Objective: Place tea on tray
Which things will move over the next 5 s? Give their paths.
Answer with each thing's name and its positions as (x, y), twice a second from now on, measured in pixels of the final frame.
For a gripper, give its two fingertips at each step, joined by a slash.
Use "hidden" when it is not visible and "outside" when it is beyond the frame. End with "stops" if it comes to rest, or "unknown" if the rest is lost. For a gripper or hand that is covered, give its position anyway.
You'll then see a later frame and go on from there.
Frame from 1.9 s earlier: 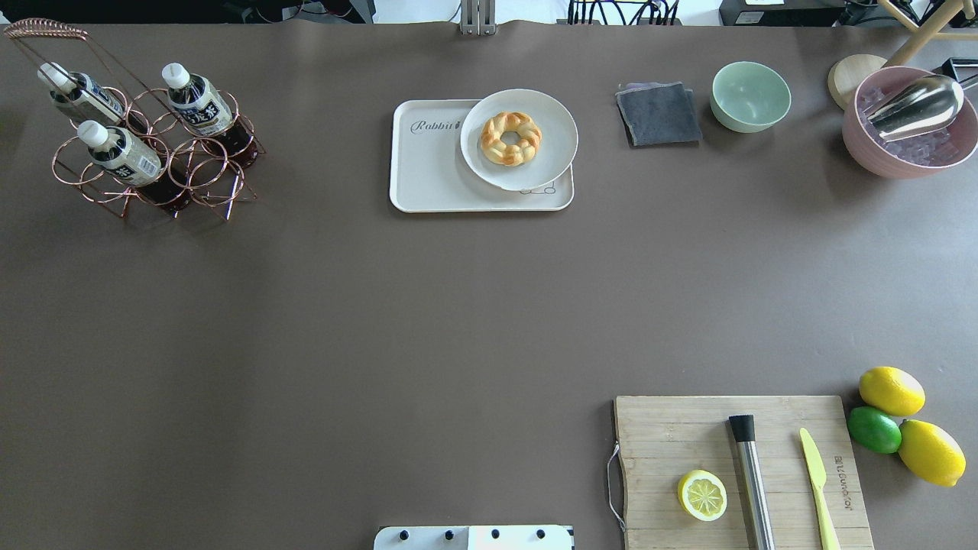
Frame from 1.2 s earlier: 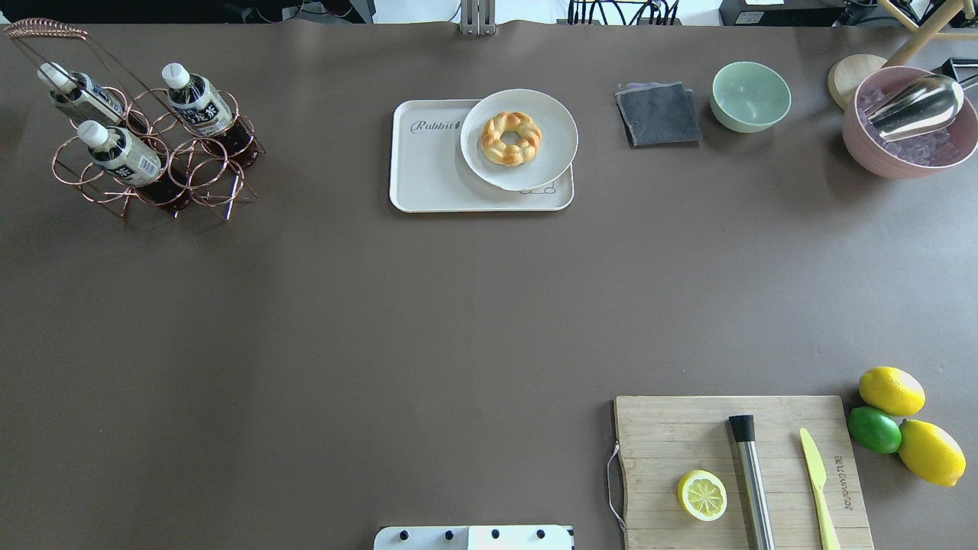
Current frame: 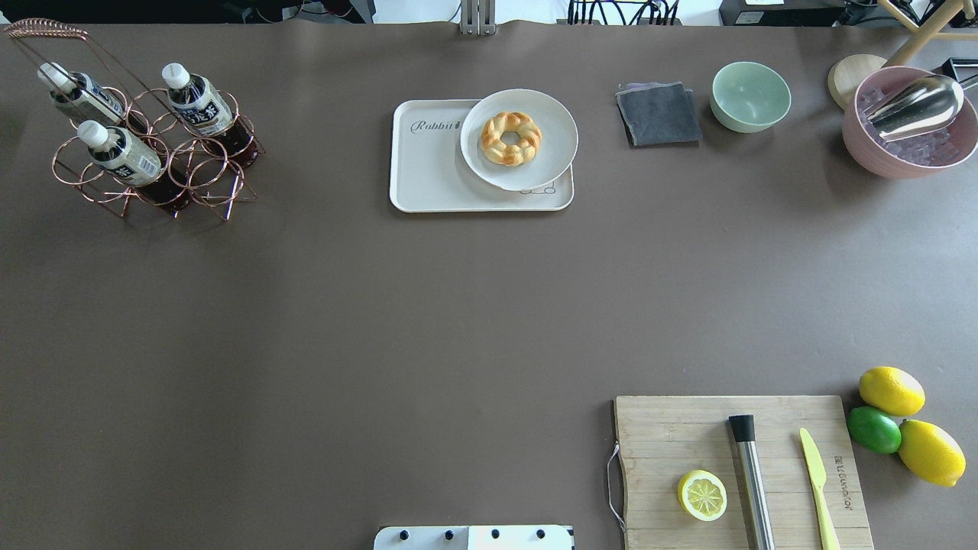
robot's left gripper: outside outside outside outside outside outside outside outside outside (44, 142)/(106, 144) (77, 132)/(138, 138)

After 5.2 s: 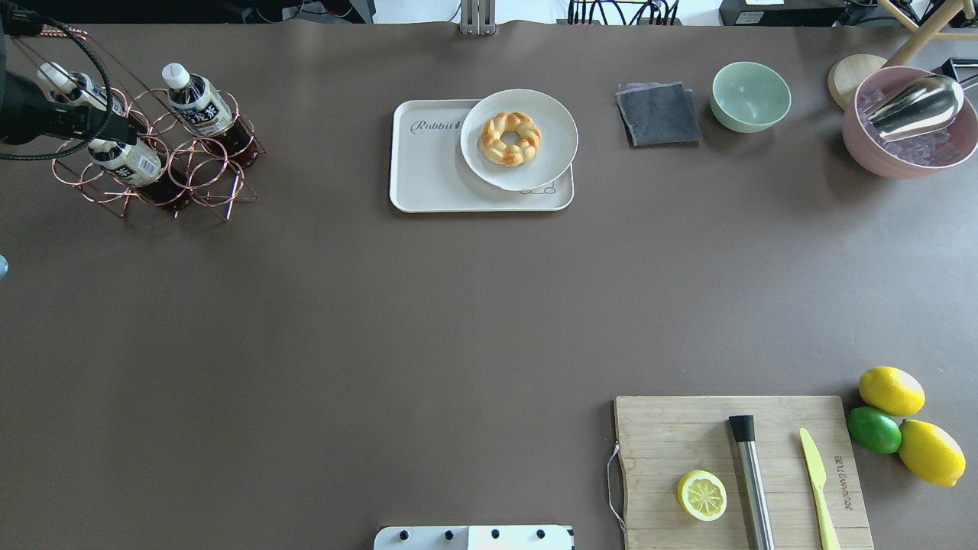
tea bottle with white cap: (138, 167) (138, 167) (129, 157) (120, 145) (101, 107) (173, 108) (335, 174) (466, 249) (486, 263) stops
robot's left gripper: (79, 133)/(138, 140) (80, 135)/(133, 142) (88, 133)/(114, 136) (65, 107)/(87, 109) (12, 51)/(39, 54) (91, 34)/(123, 35) (335, 139)/(364, 139) (454, 218)/(480, 220) (474, 233)/(499, 236) (469, 238)/(493, 240) (462, 242)/(487, 245)

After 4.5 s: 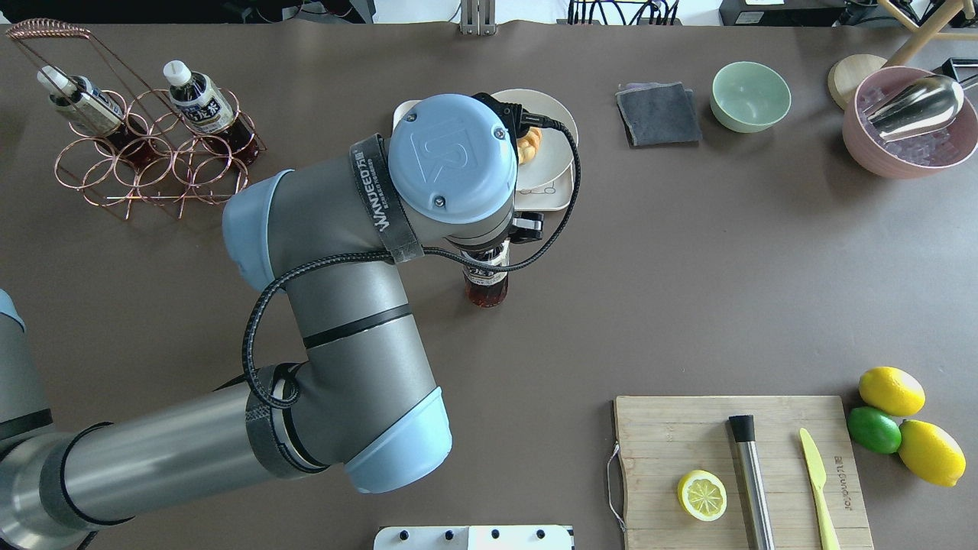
tea bottle with white cap: (486, 266) (482, 267) (479, 269) (475, 270) (475, 270) (475, 270) (475, 270) (475, 270) (475, 270) (471, 256) (462, 203)
robot's left gripper: (468, 238)/(492, 240) (462, 242)/(487, 245) (428, 232)/(499, 240) (294, 172)/(369, 183) (80, 112)/(156, 132) outside outside outside outside outside outside
robot's right gripper: outside outside outside outside (969, 146)/outside (731, 157)/(797, 163) (527, 208)/(596, 215) (456, 234)/(521, 237) (449, 244)/(502, 246) (458, 241)/(483, 242) (443, 160)/(469, 162)

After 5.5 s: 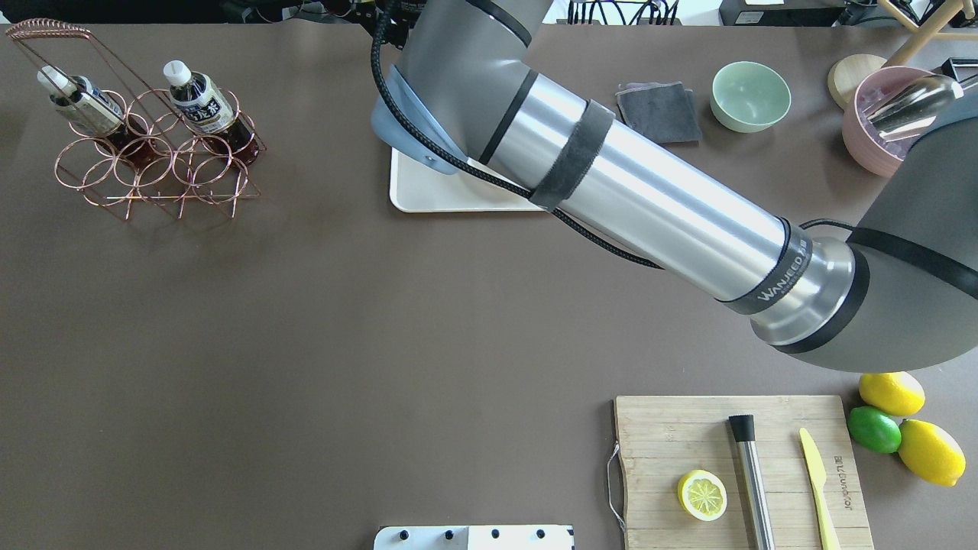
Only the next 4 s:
tea bottle with white cap: hidden (419, 84) (427, 100) (424, 116) stops
robot's right gripper: (410, 64)/(435, 67) (390, 37)/(414, 40) (402, 58)/(425, 60) (397, 70)/(422, 72) (372, 48)/(437, 55) (497, 53)/(567, 57) (768, 94)/(835, 90) outside outside

